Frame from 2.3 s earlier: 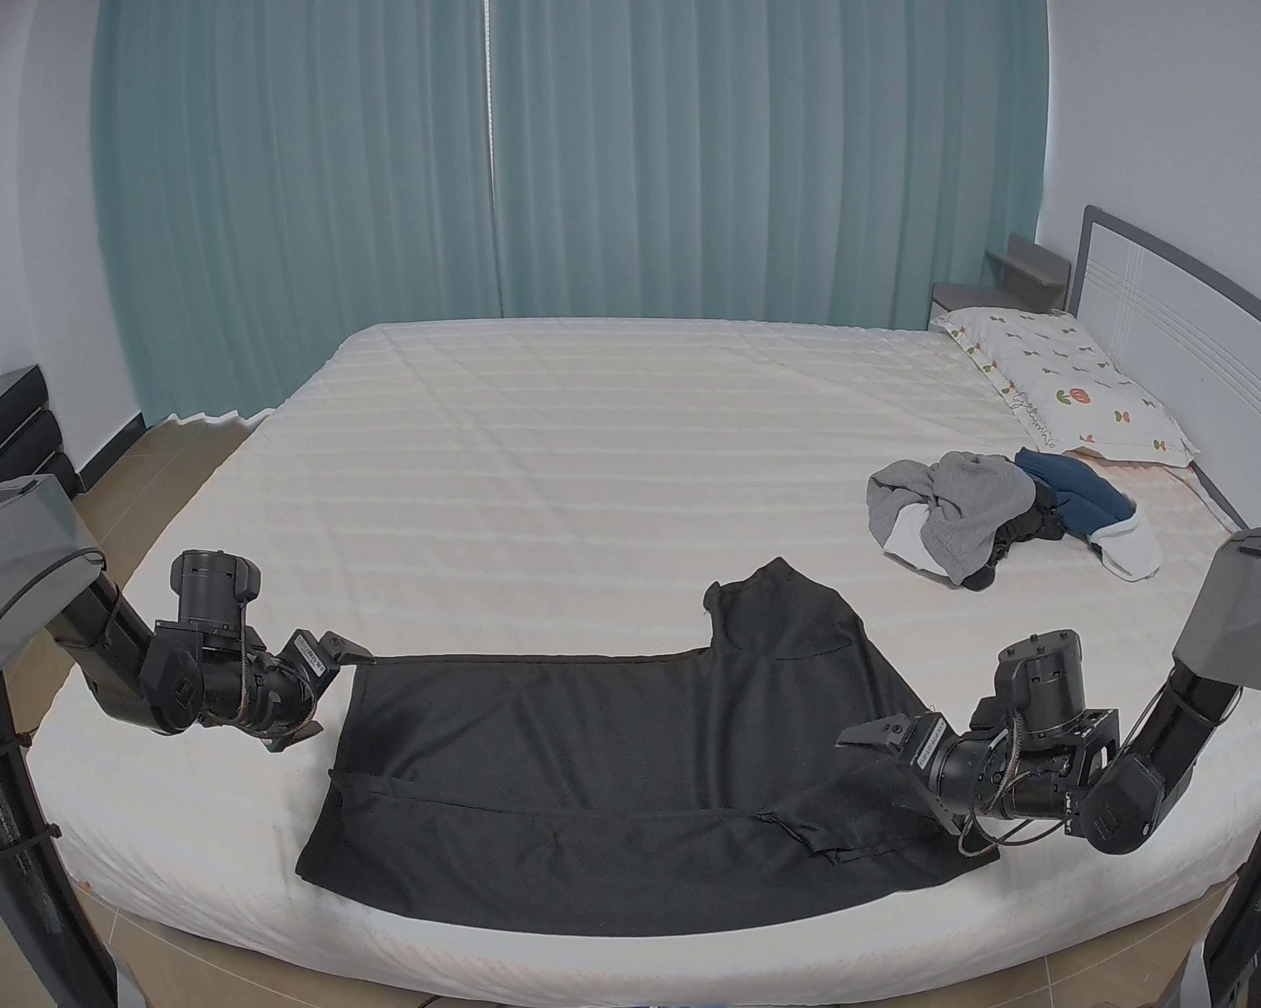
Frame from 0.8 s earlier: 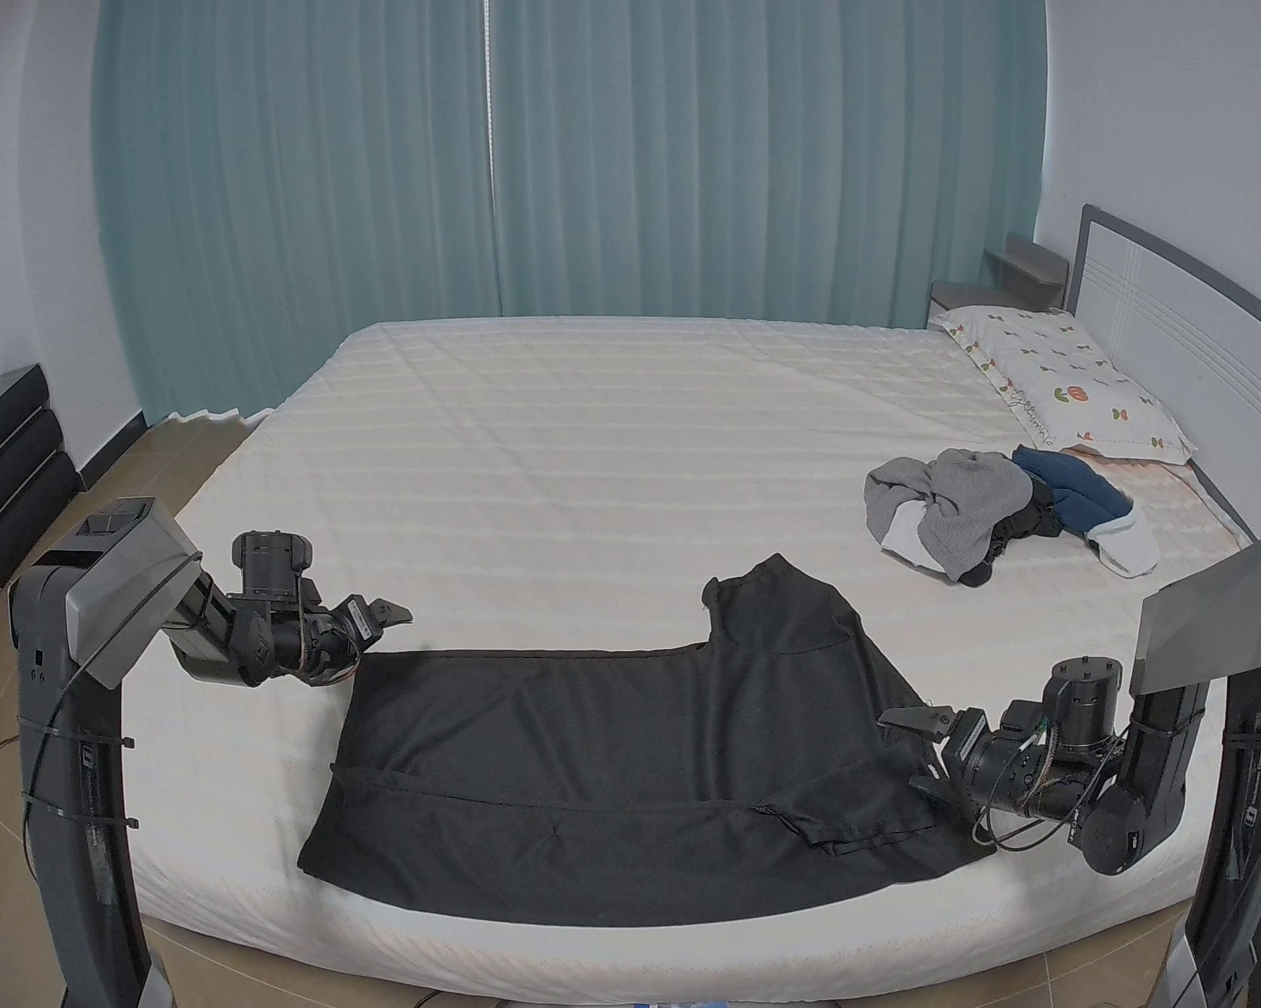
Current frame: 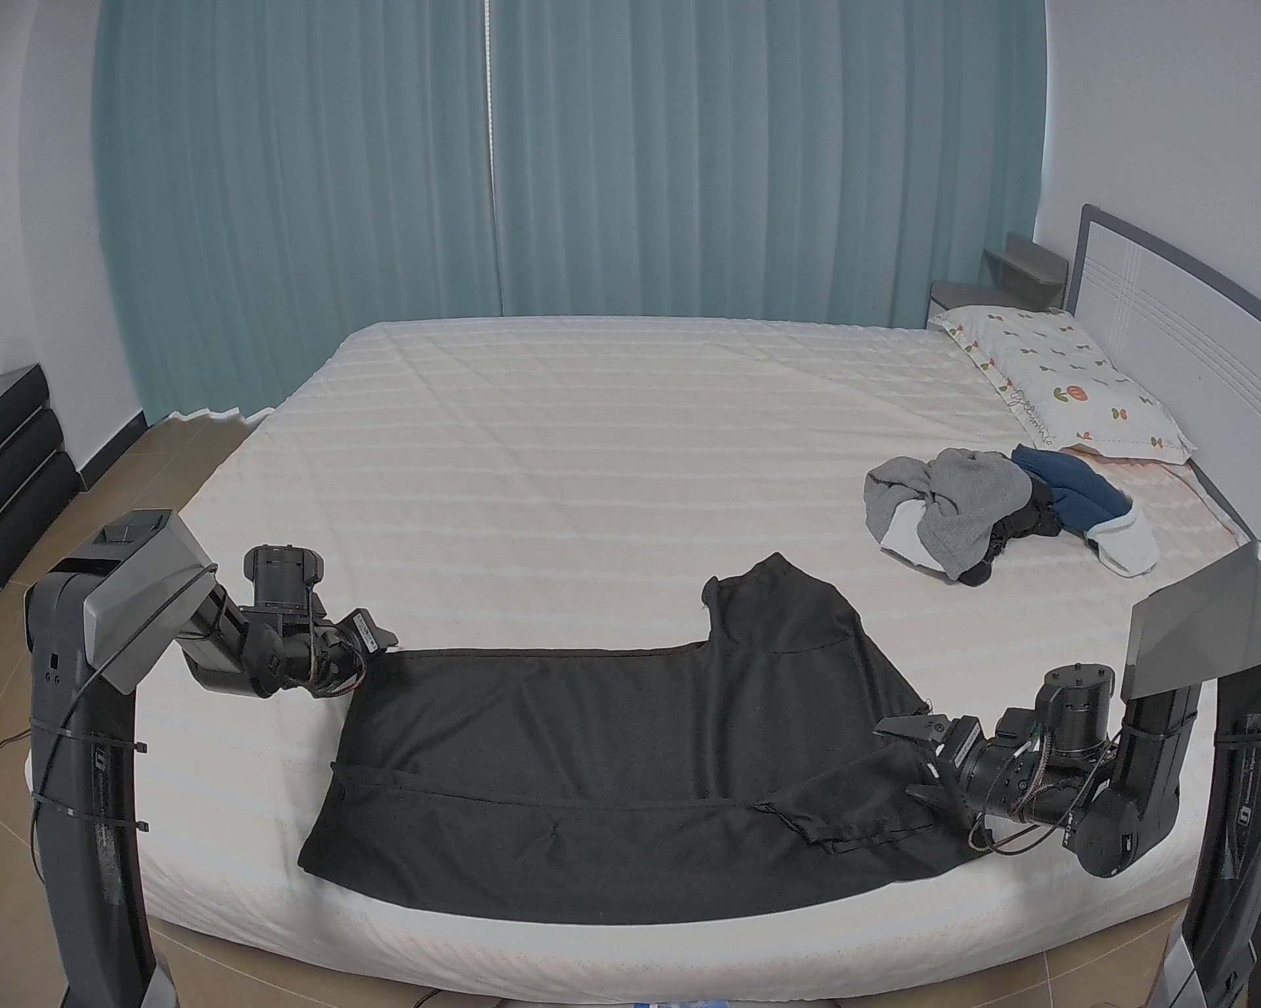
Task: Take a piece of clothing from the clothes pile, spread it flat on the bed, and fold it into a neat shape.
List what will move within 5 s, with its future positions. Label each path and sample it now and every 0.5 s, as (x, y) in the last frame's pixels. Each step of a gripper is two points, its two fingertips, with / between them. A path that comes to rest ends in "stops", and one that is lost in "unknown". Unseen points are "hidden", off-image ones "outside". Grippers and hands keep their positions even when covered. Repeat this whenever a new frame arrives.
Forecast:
robot's left gripper: (368, 663)/(396, 643) (373, 652)/(376, 650) (369, 648)/(372, 645) (366, 649)/(369, 646) (362, 647)/(364, 644) (336, 641)/(339, 639) (327, 645)/(330, 642) (328, 645)/(331, 642) (328, 640)/(331, 638) (322, 628)/(325, 625) (336, 640)/(339, 638)
robot's right gripper: (882, 719)/(911, 779) (878, 654)/(911, 712) (848, 575)/(902, 614) (812, 570)/(868, 600) (814, 577)/(869, 608) (816, 587)/(870, 618) (812, 582)/(867, 612) (834, 595)/(845, 601) (852, 586)/(855, 588) (876, 566)/(879, 568) (885, 592)/(888, 594)

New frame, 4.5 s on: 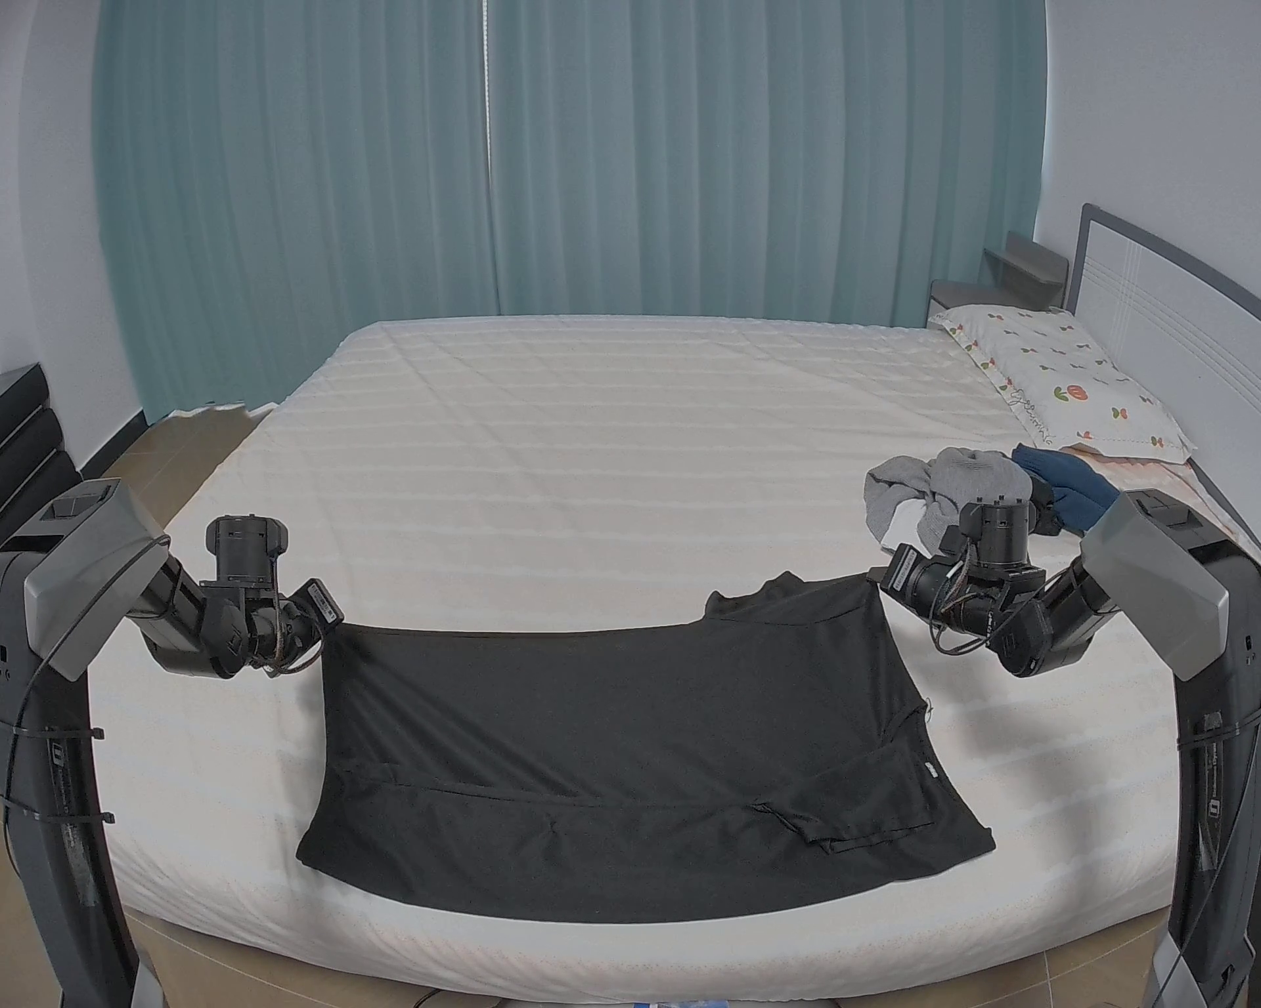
black T-shirt: (644, 750) (644, 760) (644, 766) (644, 776) (644, 788) (644, 802) (644, 810) stops
robot's left gripper: (322, 628)/(325, 625) (336, 640)/(339, 638) (330, 652)/(334, 650) (327, 665)/(330, 664) (321, 707)/(324, 707) (311, 745)/(315, 745) (305, 778)/(309, 777) (306, 795)/(309, 794) (277, 796)/(341, 790) (304, 771)/(358, 736) (323, 743)/(374, 692)
robot's right gripper: (876, 566)/(879, 568) (885, 592)/(888, 594) (901, 614)/(903, 616) (901, 650)/(904, 651) (912, 682)/(915, 683) (942, 716)/(944, 717) (947, 751)/(950, 752) (951, 763)/(953, 764) (931, 726)/(971, 750) (912, 661)/(946, 702) (899, 668)/(930, 715)

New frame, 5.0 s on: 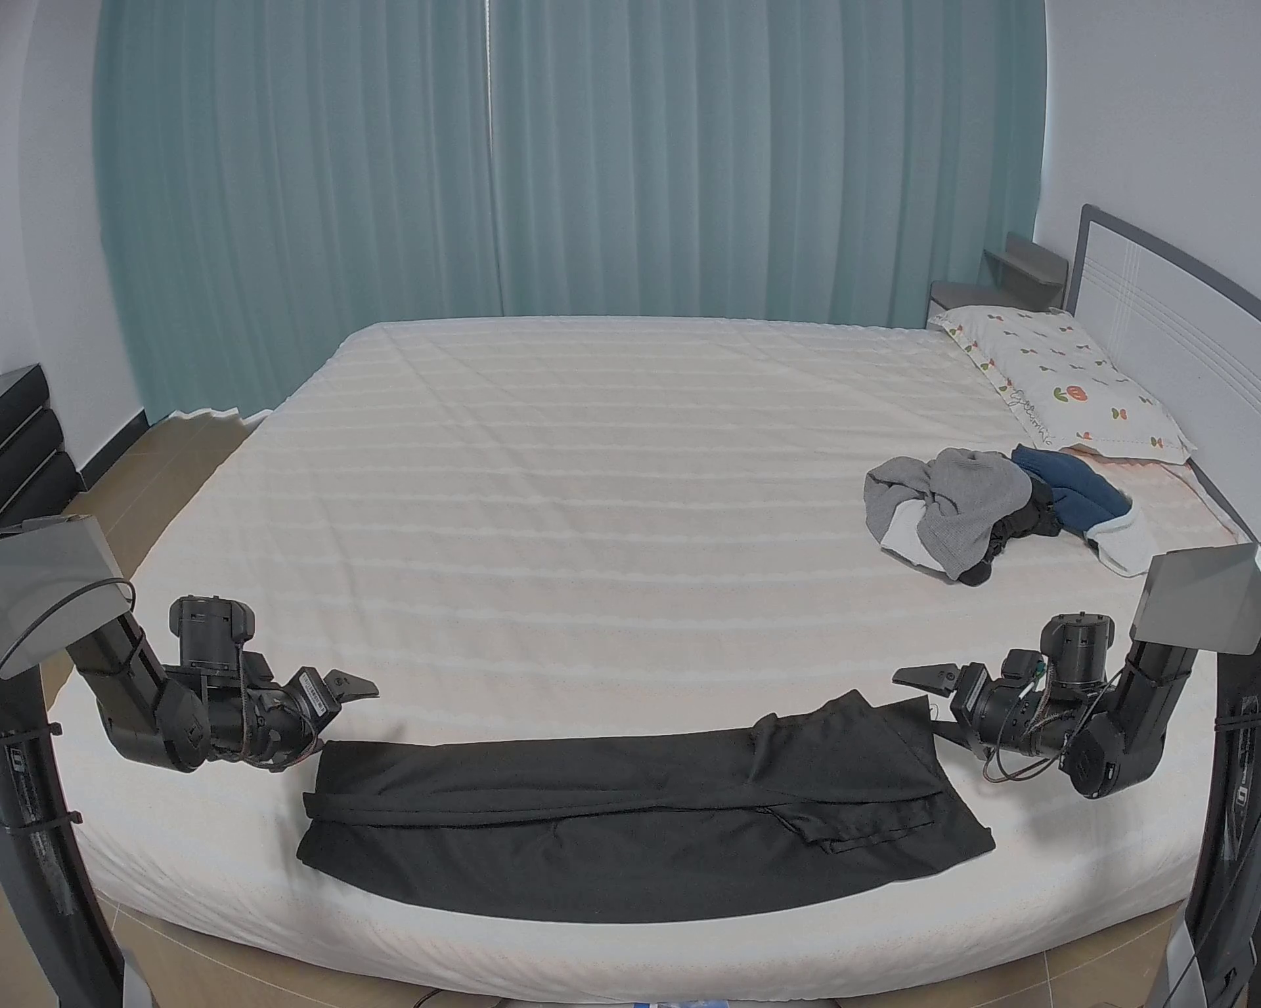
robot's left gripper: (323, 743)/(374, 692) (318, 747)/(373, 699) (343, 723)/(346, 720) (331, 703)/(334, 700) (329, 709)/(332, 706) (325, 713)/(328, 710) (321, 736)/(324, 733) (310, 755)/(357, 706) (322, 746)/(371, 697) (298, 771)/(352, 724) (285, 817)/(350, 774)
robot's right gripper: (899, 668)/(930, 715) (897, 673)/(928, 720) (900, 673)/(933, 720) (892, 664)/(930, 710) (890, 662)/(929, 707) (914, 682)/(916, 685) (929, 679)/(931, 682) (925, 686)/(927, 689) stops

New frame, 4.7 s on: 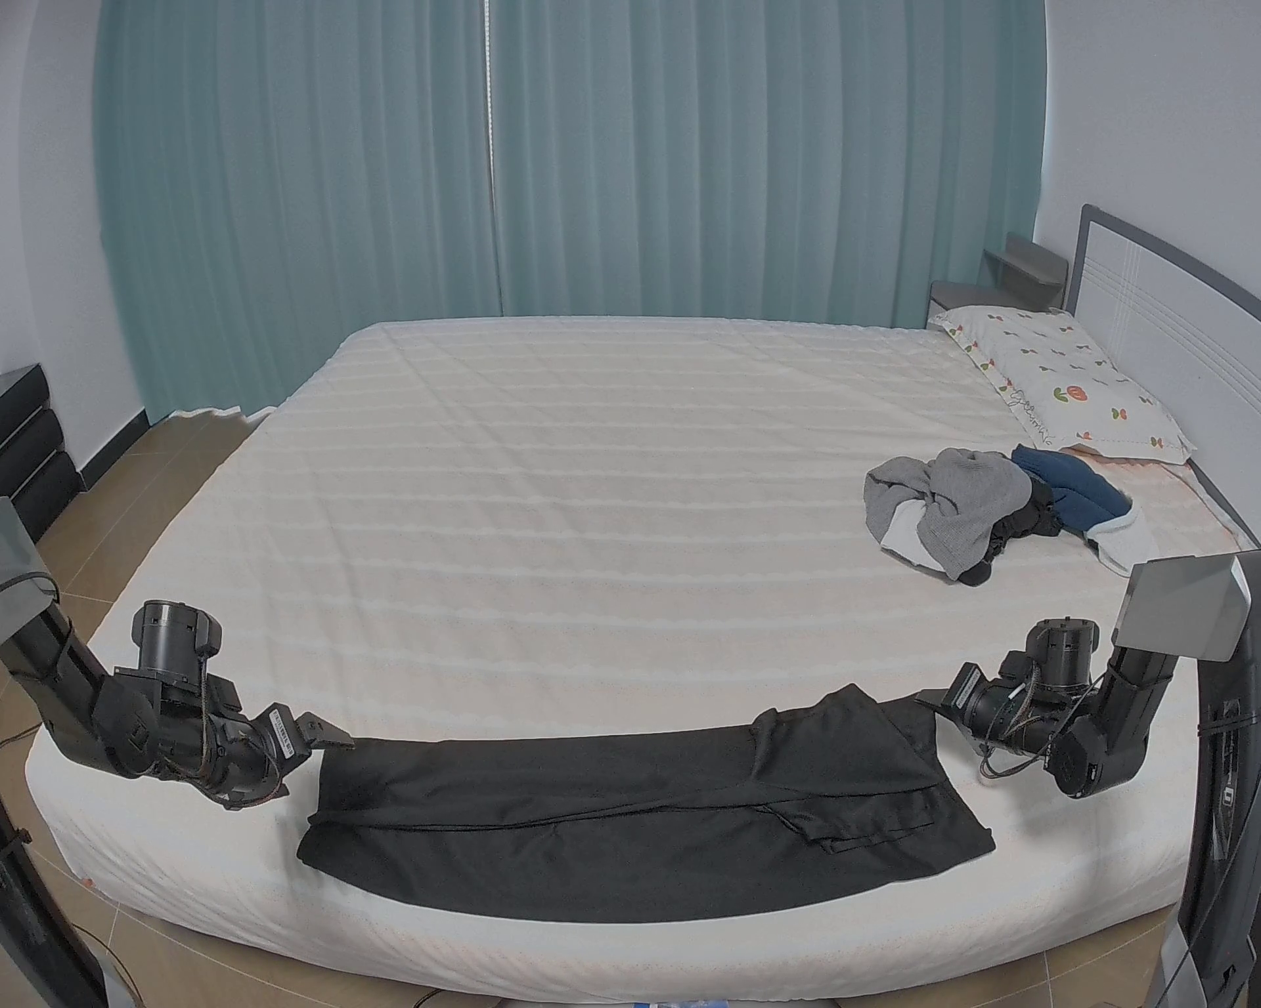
robot's left gripper: (287, 789)/(350, 744) (292, 832)/(357, 783) (323, 843)/(388, 790) (332, 819)/(357, 798) (332, 805)/(336, 802) (322, 767)/(325, 763) (325, 740)/(327, 737) (325, 736)/(328, 732) (325, 736)/(328, 732) (325, 736)/(327, 732) (322, 719)/(325, 715)
robot's right gripper: (923, 687)/(925, 690) (922, 688)/(924, 691) (922, 688)/(924, 691) (922, 686)/(924, 688) (926, 680)/(928, 682) (922, 646)/(957, 693) (896, 674)/(943, 730) (883, 722)/(935, 780) (880, 729)/(933, 785) (891, 732)/(921, 763) (911, 728)/(914, 731)

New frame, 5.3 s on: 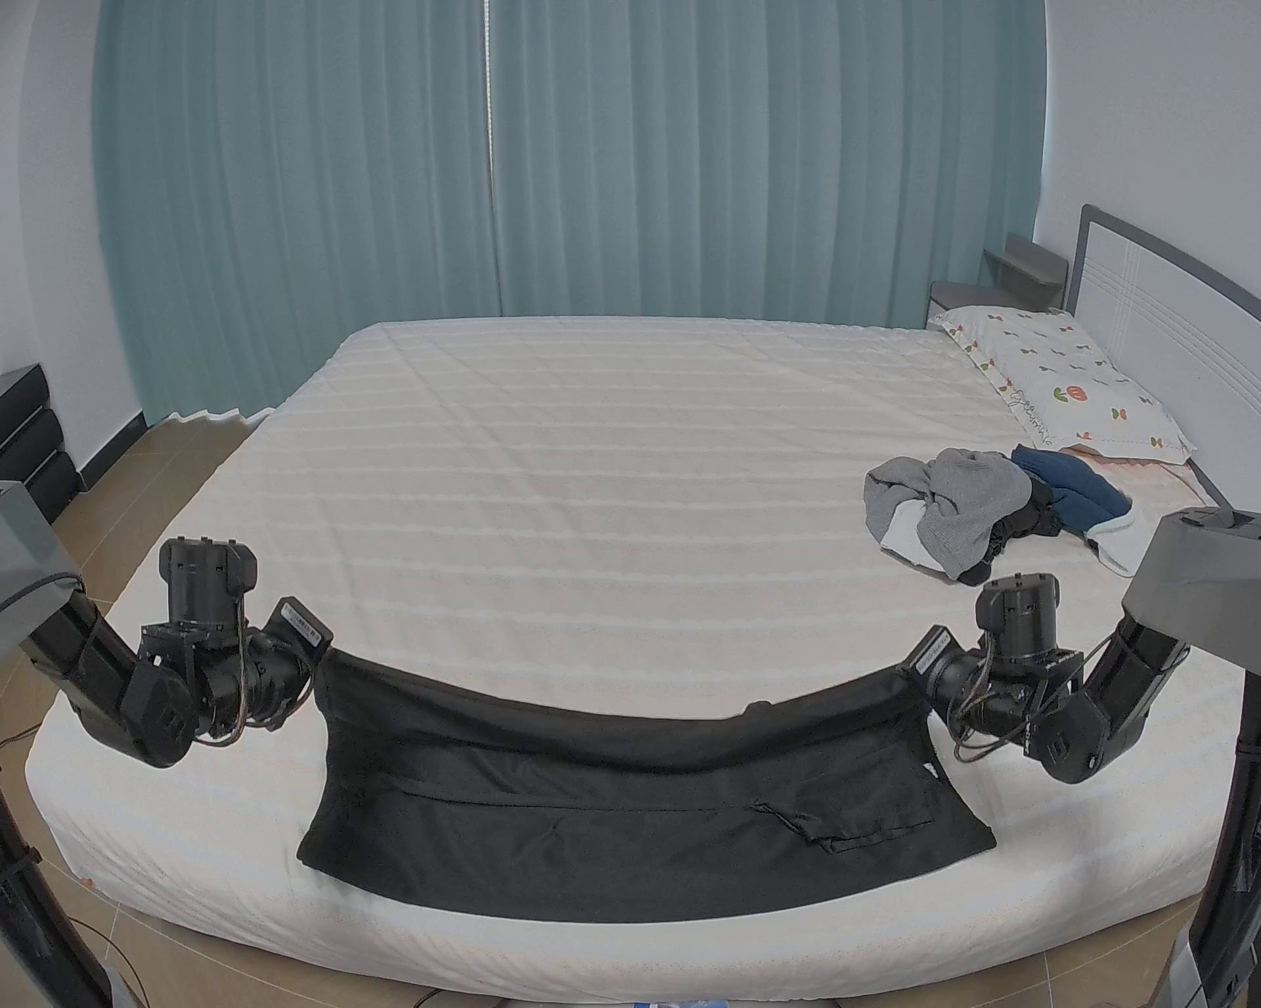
black T-shirt: (638, 795) (640, 793) (642, 799) (642, 804) (642, 805) (642, 805) (642, 805) (643, 805) (644, 805) (643, 788) (642, 764)
robot's left gripper: (324, 651)/(327, 647) (331, 623)/(334, 619) (322, 734)/(325, 731) (328, 778)/(331, 775) (294, 788)/(356, 742) (308, 766)/(377, 741) (321, 776)/(390, 763) (342, 779)/(382, 773) (356, 771)/(362, 769) (357, 764)/(362, 763) (370, 741)/(376, 739)
robot's right gripper: (906, 656)/(909, 660) (910, 629)/(913, 633) (910, 724)/(913, 727) (907, 744)/(910, 746) (890, 696)/(940, 748) (908, 695)/(944, 759) (907, 707)/(942, 770) (901, 716)/(937, 777) stops

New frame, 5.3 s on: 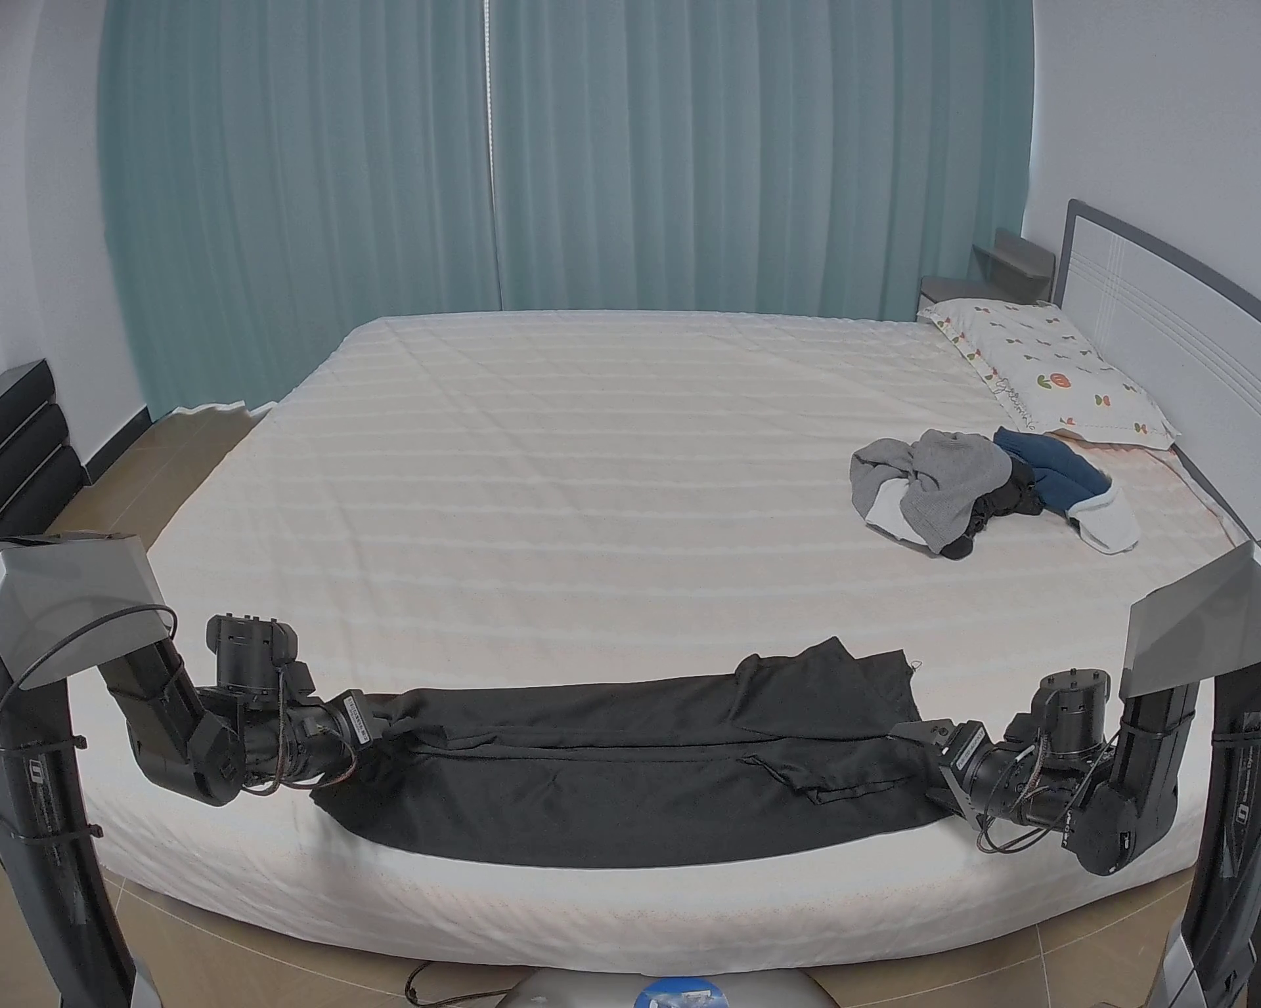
black T-shirt: (640, 762) (619, 762) (581, 762) (530, 762) (512, 768) (512, 767) (520, 769) (567, 775) (658, 778) (740, 780) (751, 789)
robot's left gripper: (381, 731)/(386, 728) (393, 714)/(399, 712) (457, 702)/(465, 700) (562, 700)/(570, 699) (599, 710)/(617, 705) (544, 732)/(642, 701) (436, 734)/(513, 673) (389, 747)/(444, 677) (389, 758)/(441, 689) stops
robot's right gripper: (896, 724)/(930, 783) (896, 725)/(930, 783) (894, 726)/(929, 784) (893, 727)/(928, 784) (891, 733)/(927, 789) (891, 734)/(927, 790) (892, 734)/(928, 790) (857, 731)/(911, 775) (777, 715)/(857, 746) (754, 717)/(847, 728) (789, 748)/(881, 751)

